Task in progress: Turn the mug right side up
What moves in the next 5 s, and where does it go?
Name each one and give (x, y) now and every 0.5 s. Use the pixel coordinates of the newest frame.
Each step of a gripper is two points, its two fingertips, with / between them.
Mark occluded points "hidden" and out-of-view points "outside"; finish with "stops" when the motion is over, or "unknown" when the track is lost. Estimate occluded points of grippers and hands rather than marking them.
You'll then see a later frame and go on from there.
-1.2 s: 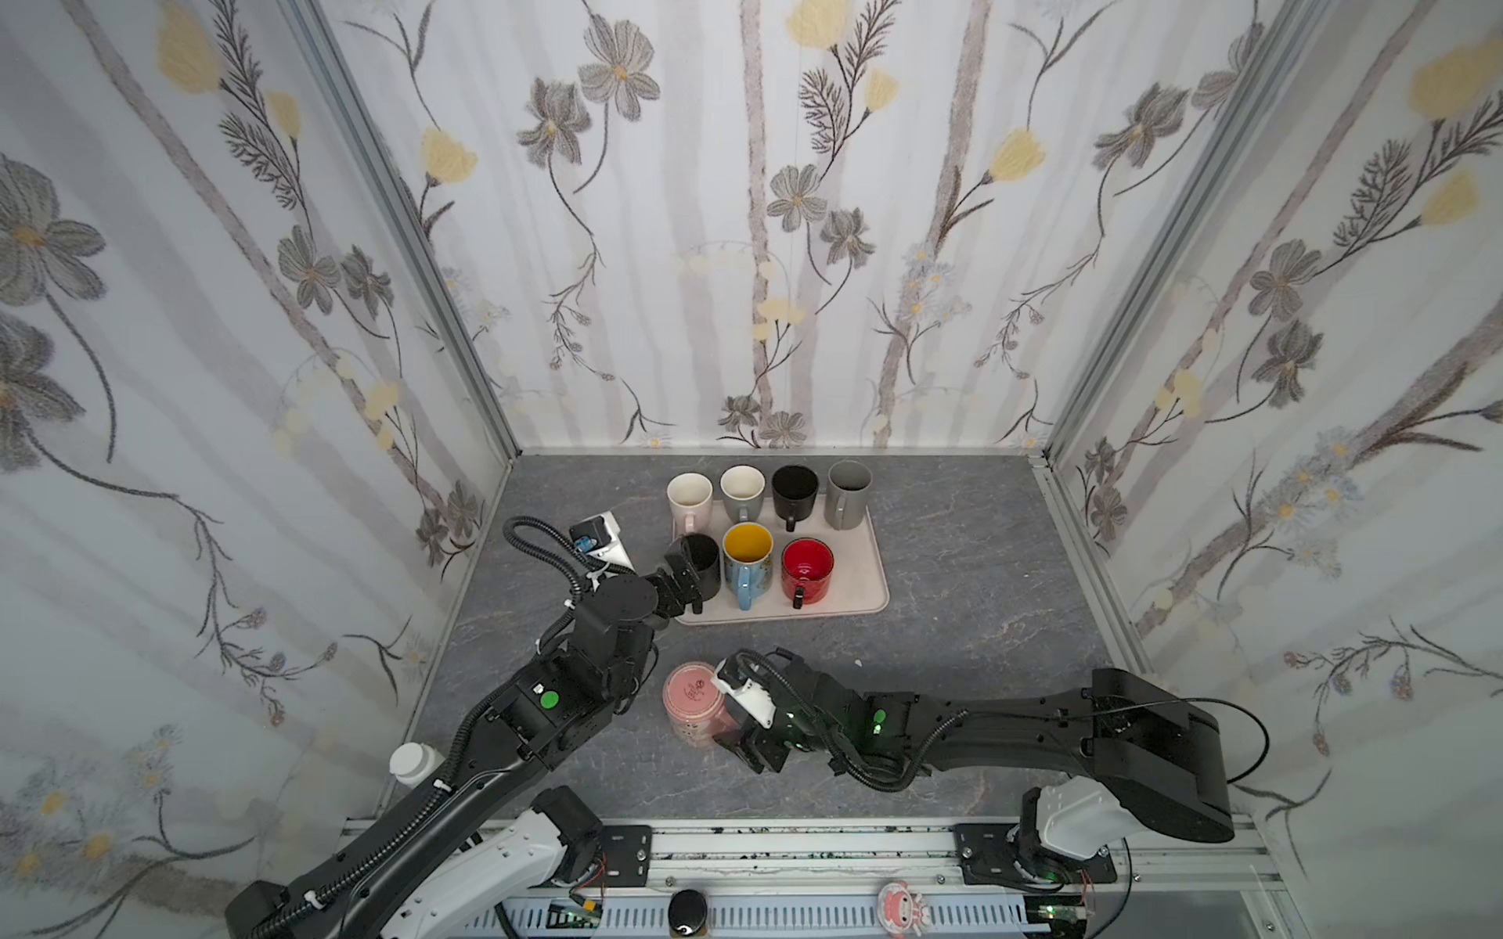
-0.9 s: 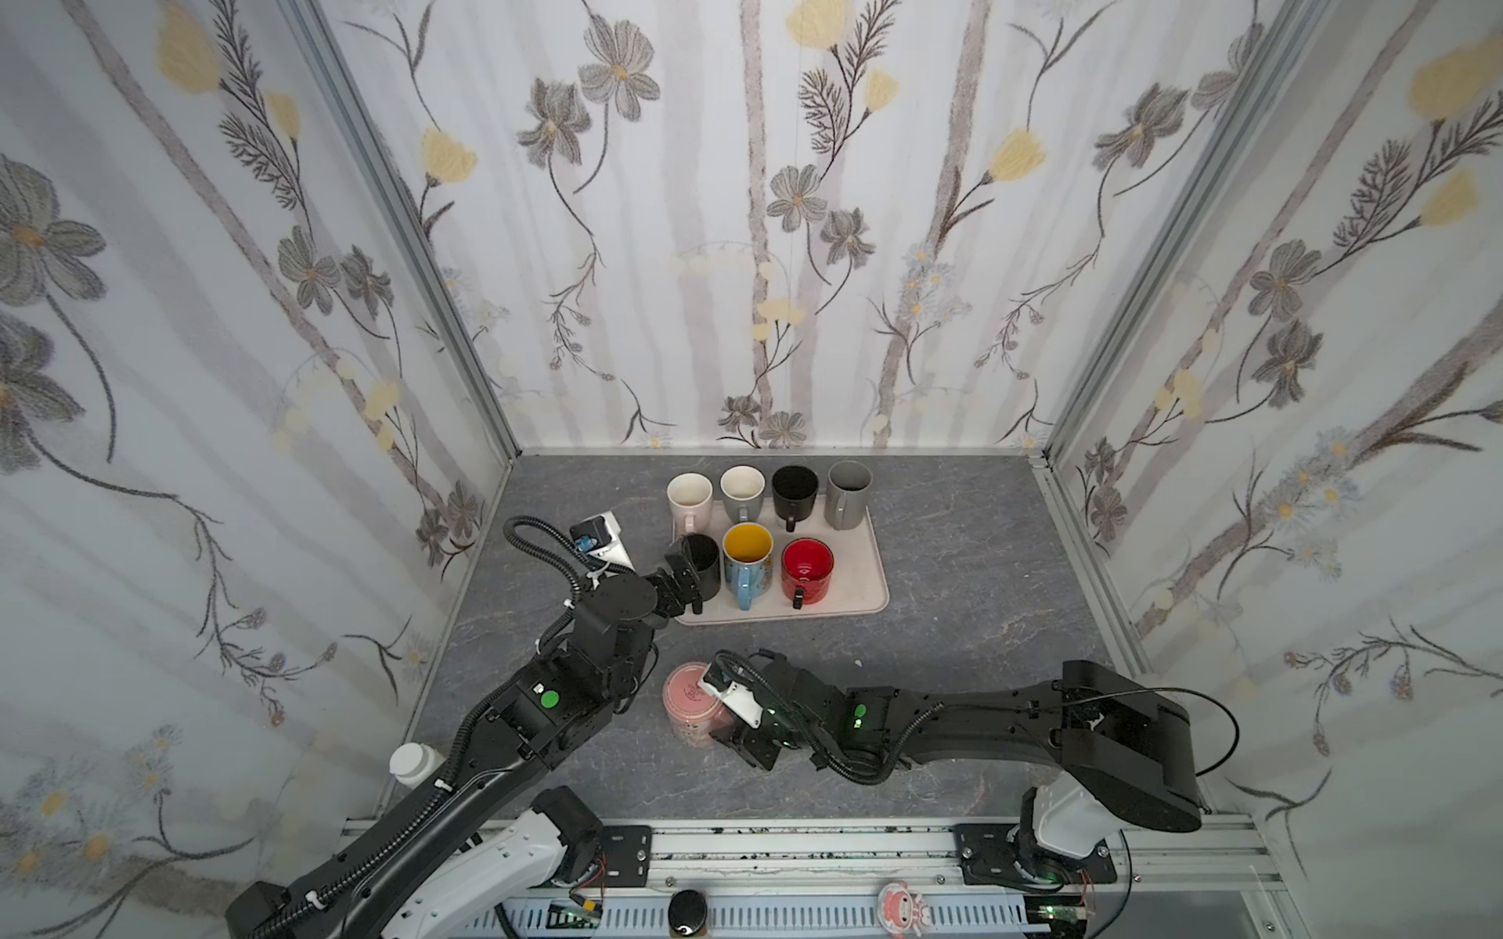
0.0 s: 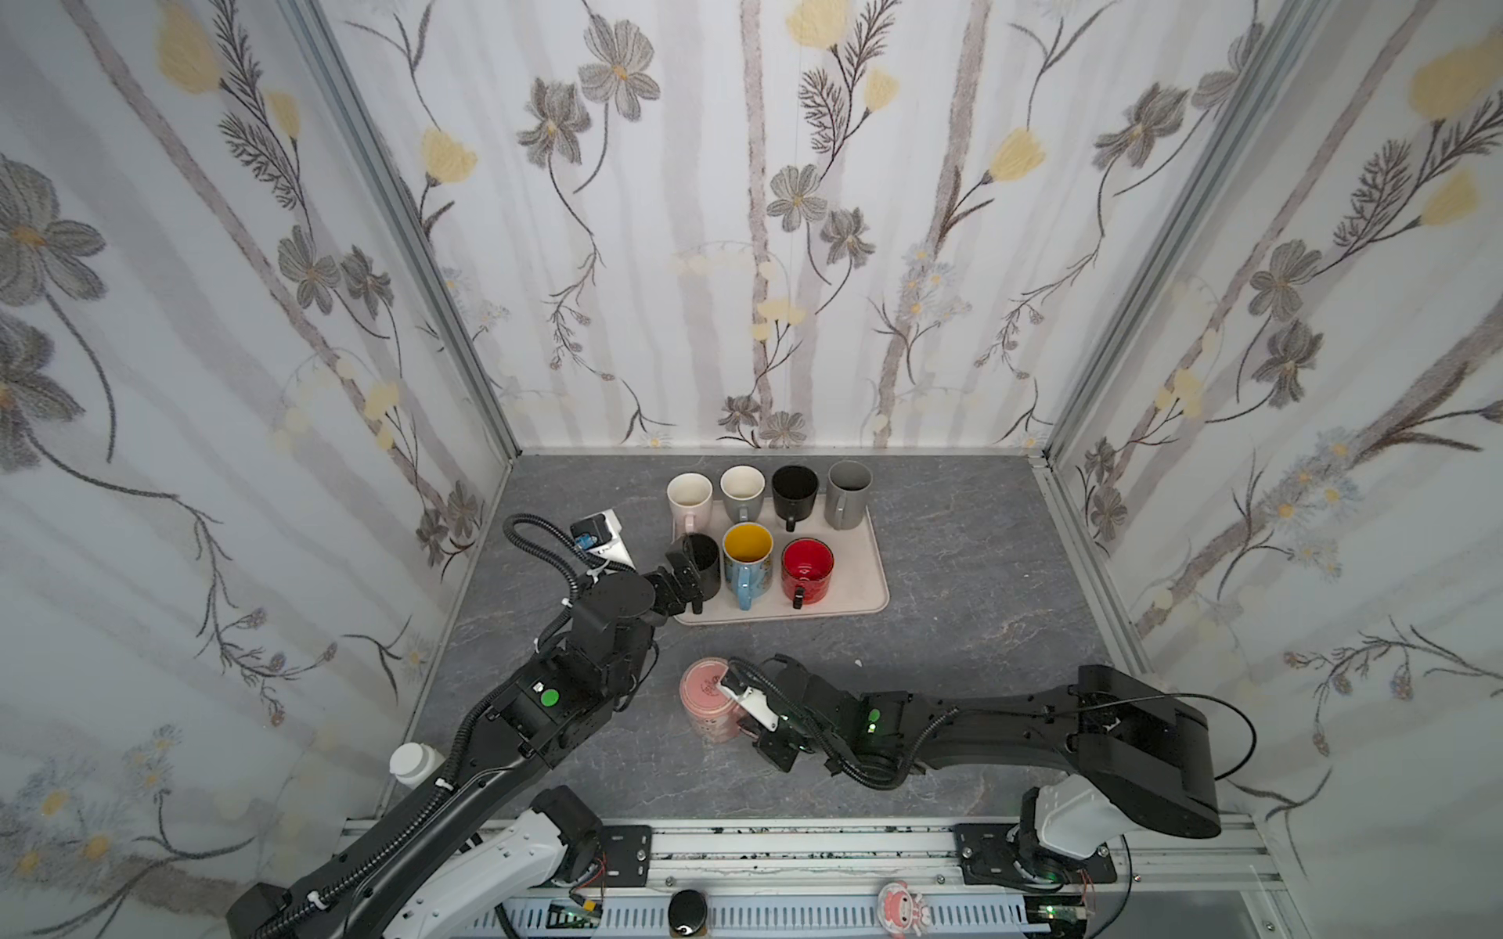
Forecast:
pink patterned mug: (712, 697) (782, 590) (840, 483) (792, 470) (803, 477) (833, 486) (873, 505) (882, 532) (862, 554) stops
left gripper: (674, 552)/(698, 582) (691, 544)/(716, 564) (714, 537)/(741, 550) (749, 533)/(764, 558) (767, 529)/(780, 543) (802, 529)/(813, 535) (859, 541)/(869, 546) (893, 560)/(905, 565) (872, 575)/(881, 582) (863, 575)/(878, 585) (849, 541)/(875, 550)
right gripper: (737, 725)/(744, 716) (797, 625)/(806, 619) (843, 530)/(854, 523) (803, 524)/(815, 519) (811, 532)/(823, 525) (867, 539)/(881, 534) (963, 551)/(984, 554) (1006, 566)/(1034, 573) (1016, 574)/(1044, 583) (1013, 573)/(1049, 587) (980, 567)/(1012, 590)

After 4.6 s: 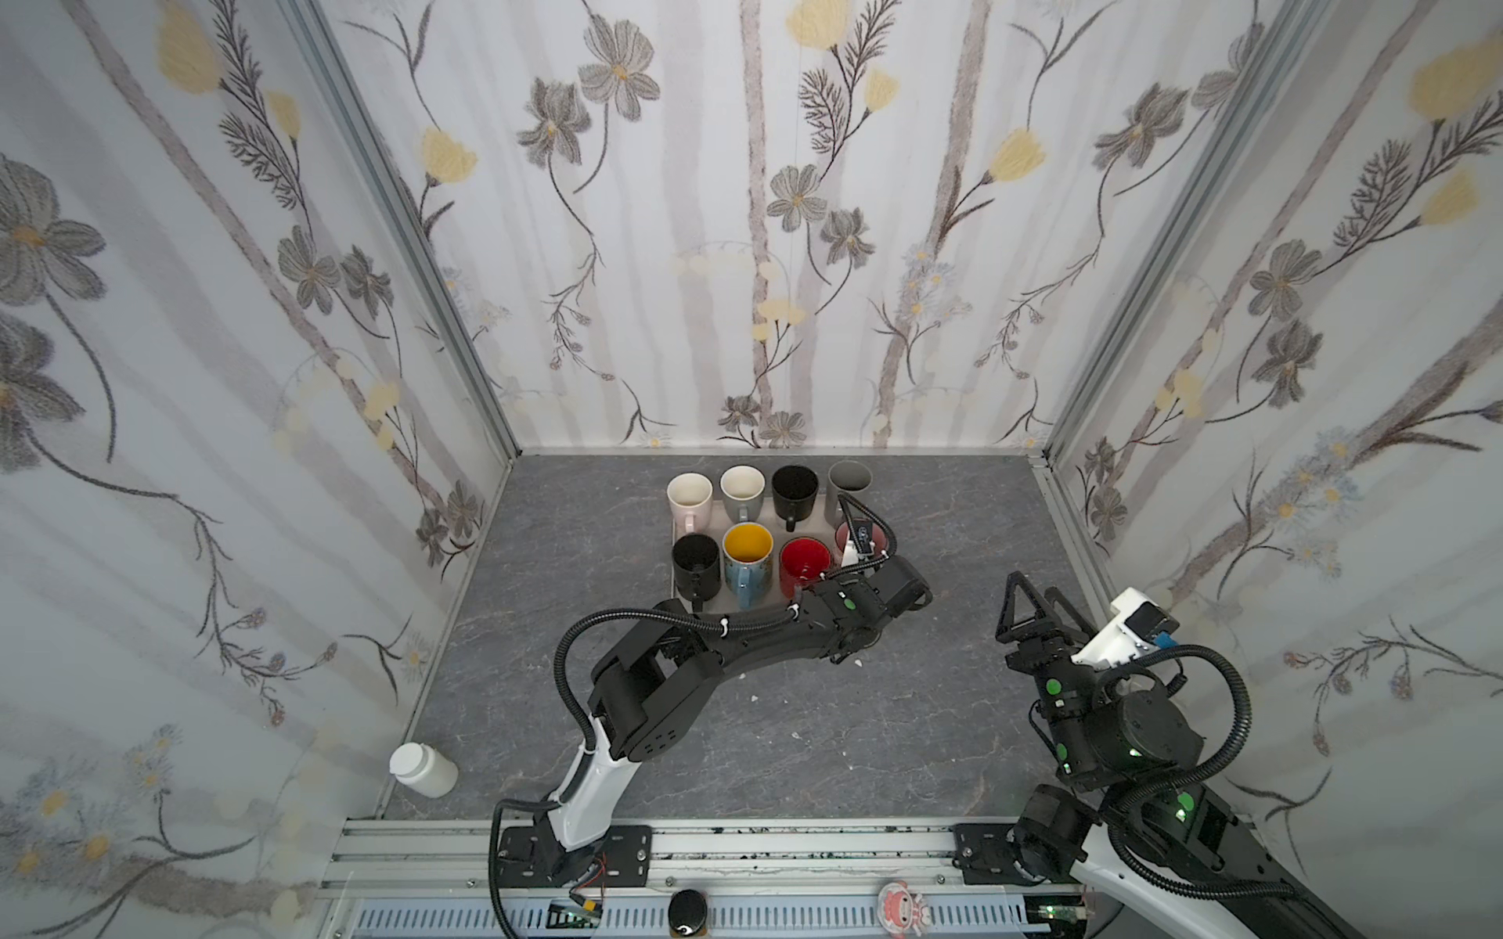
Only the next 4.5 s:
left gripper: (862, 575)/(878, 585) (847, 536)/(874, 545) (681, 486)/(699, 481) (582, 526)/(605, 525) (589, 574)/(616, 562) stops
right gripper: (1012, 573)/(1050, 587) (975, 567)/(1006, 591) (976, 556)/(1002, 583) (977, 554)/(1003, 582) (981, 558)/(1005, 584) stops

